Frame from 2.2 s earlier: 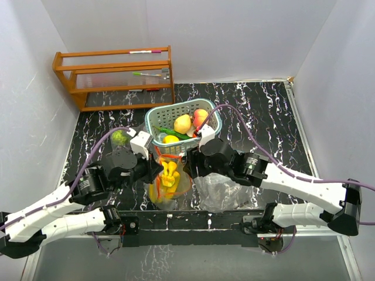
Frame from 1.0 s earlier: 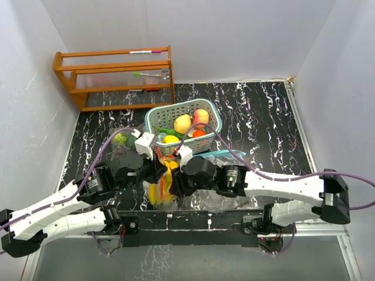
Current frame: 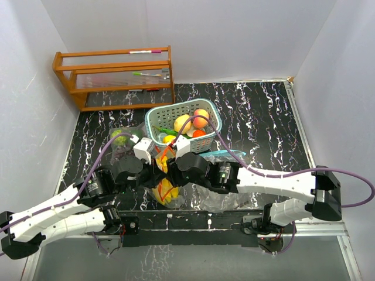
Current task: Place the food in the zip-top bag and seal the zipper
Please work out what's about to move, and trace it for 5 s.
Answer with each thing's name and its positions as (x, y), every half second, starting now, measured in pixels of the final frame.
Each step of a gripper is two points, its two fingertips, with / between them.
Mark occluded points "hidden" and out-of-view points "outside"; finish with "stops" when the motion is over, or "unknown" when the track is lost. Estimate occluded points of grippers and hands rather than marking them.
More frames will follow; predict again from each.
clear zip-top bag with orange zipper: (166, 180) (166, 179) (156, 180) (143, 182) (137, 181) (137, 178) (136, 177) (136, 177) (138, 176) (135, 177) (134, 177)
bunch of yellow bananas: (165, 182) (165, 180) (154, 183) (141, 186) (135, 186) (135, 183) (135, 183) (135, 183) (136, 182) (134, 182) (132, 183)
robot's left gripper: (165, 173)/(165, 173) (162, 171)/(163, 171) (158, 171)/(158, 171) (140, 170)/(140, 170) (128, 165)/(128, 165) (130, 162)/(130, 162) (126, 162)/(127, 162) (126, 162)/(126, 161) (128, 160)/(129, 160) (125, 161)/(126, 161) (123, 162)/(123, 162)
robot's right gripper: (166, 177)/(172, 173) (170, 175)/(182, 166) (169, 125)/(190, 120) (178, 126)/(195, 120) (172, 139)/(187, 131) (176, 141)/(187, 134) (183, 141)/(186, 140) (180, 122)/(181, 122) (174, 129)/(186, 122) (180, 139)/(191, 132) (186, 139)/(190, 136)

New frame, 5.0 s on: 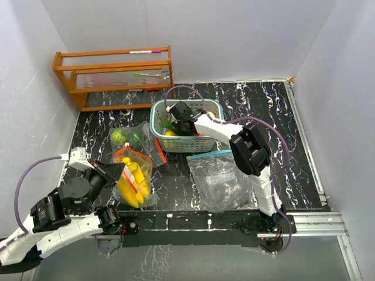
clear zip-top bag with orange zipper: (134, 177) (135, 178) (137, 178) (139, 177) (140, 178) (140, 179) (140, 180) (140, 181) (140, 183) (140, 184) (138, 186)
green chili pepper: (176, 128) (179, 120) (180, 113) (183, 102) (180, 99) (164, 119) (148, 139) (145, 147) (146, 151) (147, 153) (139, 165)
robot's left gripper: (123, 162)/(123, 162) (123, 162)/(124, 161) (128, 160)/(129, 160) (130, 161)/(130, 161) (132, 163)/(132, 163) stops
robot's right gripper: (186, 139)/(189, 136) (185, 131)/(187, 130) (187, 125)/(189, 124) (184, 116)/(186, 116) (180, 105)/(182, 104) (149, 143)/(151, 142) (143, 154)/(145, 153) (140, 179)/(142, 177) (145, 179)/(147, 178) (146, 166)/(148, 165) (139, 181)/(141, 180)

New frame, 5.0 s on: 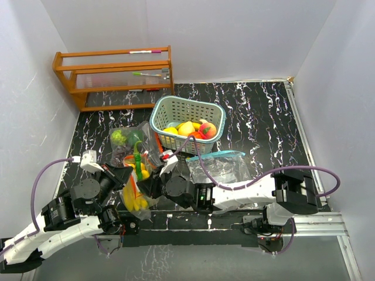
clear zip-top bag with orange zipper: (138, 186) (137, 187) (139, 186) (141, 186) (141, 185) (141, 185) (141, 185) (141, 190) (138, 200) (140, 195) (139, 183)
bunch of yellow bananas: (135, 188) (134, 190) (135, 190) (136, 190) (136, 190) (137, 190) (137, 190) (134, 195) (131, 204) (135, 198) (136, 184)
green chili pepper: (139, 166) (148, 171) (147, 173) (146, 175) (146, 173) (148, 171) (148, 171) (144, 182) (140, 193) (143, 192) (143, 185)
robot's left gripper: (131, 166)/(131, 166) (132, 166)/(132, 166) (132, 166)/(133, 166) (133, 166)/(133, 165) (133, 166)/(133, 166) (132, 166)/(133, 166) (133, 166)/(133, 166) (133, 166)/(134, 166) (133, 169)/(134, 169) (138, 169)/(138, 169) (146, 159)/(147, 159)
robot's right gripper: (139, 181)/(141, 180) (137, 191)/(153, 185) (151, 151)/(168, 147) (145, 151)/(159, 145) (140, 154)/(152, 149) (145, 149)/(147, 148) (145, 147)/(147, 146) (140, 163)/(142, 162) (134, 172)/(136, 171) (139, 179)/(141, 178) (145, 178)/(148, 177)

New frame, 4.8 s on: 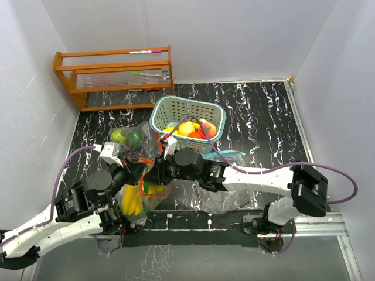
clear zip-top bag with orange zipper: (142, 192) (132, 165) (138, 153) (148, 172) (145, 165) (151, 172) (154, 175) (156, 176) stops
bunch of yellow bananas: (138, 195) (132, 164) (139, 153) (150, 174) (145, 162) (152, 173) (156, 176) (159, 174) stops
green chili pepper: (145, 191) (140, 175) (144, 169) (146, 171) (146, 169) (154, 173) (158, 175) (162, 174) stops
robot's left gripper: (145, 162)/(145, 162) (150, 156)/(151, 156) (151, 153)/(152, 153) (156, 154)/(156, 154) (154, 155)/(155, 155) (153, 156)/(153, 156) (155, 156)/(156, 156) (157, 156)/(157, 156) stops
robot's right gripper: (143, 178)/(145, 177) (150, 182)/(153, 181) (149, 178)/(152, 177) (150, 165)/(153, 163) (147, 161)/(150, 160) (146, 154)/(162, 150) (159, 157)/(176, 150) (173, 162)/(178, 160) (171, 167)/(174, 165) (163, 165)/(166, 164) (165, 165)/(172, 163)

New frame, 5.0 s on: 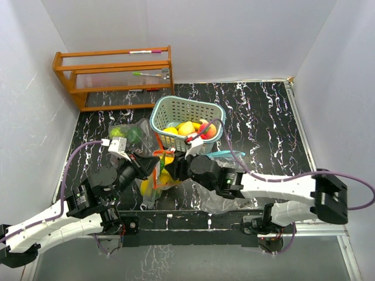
clear zip-top bag with orange zipper: (158, 177) (156, 180) (154, 182) (154, 183) (154, 184) (159, 181) (163, 177) (168, 175) (173, 173) (176, 172) (177, 170)
bunch of yellow bananas: (160, 177) (158, 179) (156, 181) (155, 183) (155, 183) (160, 180) (165, 176) (169, 174) (171, 172) (174, 170) (174, 168)
green chili pepper: (161, 172) (161, 175) (161, 178) (158, 180) (158, 181) (163, 178) (167, 174) (169, 170) (169, 168) (170, 167) (172, 166)
robot's left gripper: (158, 156)/(159, 156) (164, 157)/(165, 157) (163, 160)/(163, 160) (163, 163)/(164, 163) (166, 161)/(166, 161) (168, 156)/(168, 156) (168, 156)/(168, 156) (163, 159)/(163, 159) (160, 154)/(161, 154) (177, 163)/(177, 163) (167, 156)/(167, 156)
robot's right gripper: (165, 165)/(172, 163) (174, 168)/(180, 165) (169, 172)/(174, 169) (158, 173)/(163, 169) (166, 169)/(175, 164) (183, 172)/(193, 169) (187, 167)/(188, 167) (184, 150)/(185, 150) (194, 159)/(195, 158) (194, 155)/(195, 155) (195, 149)/(197, 149)

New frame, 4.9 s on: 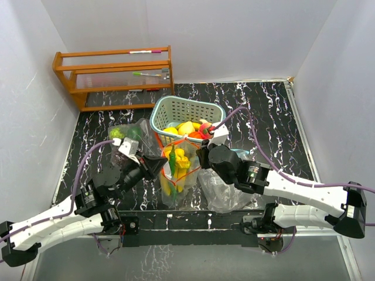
clear zip-top bag with orange zipper: (178, 171) (174, 169) (175, 173) (176, 174) (175, 175) (175, 176) (173, 178) (172, 179) stops
bunch of yellow bananas: (175, 169) (172, 168) (176, 170) (176, 171) (176, 172) (175, 174) (174, 175) (172, 177) (169, 178) stops
green chili pepper: (172, 167) (170, 163) (175, 171) (175, 171) (175, 173) (174, 175) (172, 177) stops
robot's right gripper: (197, 150)/(198, 150) (189, 150)/(191, 150) (187, 153)/(193, 150) (185, 150)/(192, 147) (178, 152)/(186, 150) (177, 150)/(182, 148) (171, 152)/(173, 151) (170, 156)/(172, 155) (171, 154)/(177, 153) (172, 152)/(184, 148) (178, 130)/(195, 128)

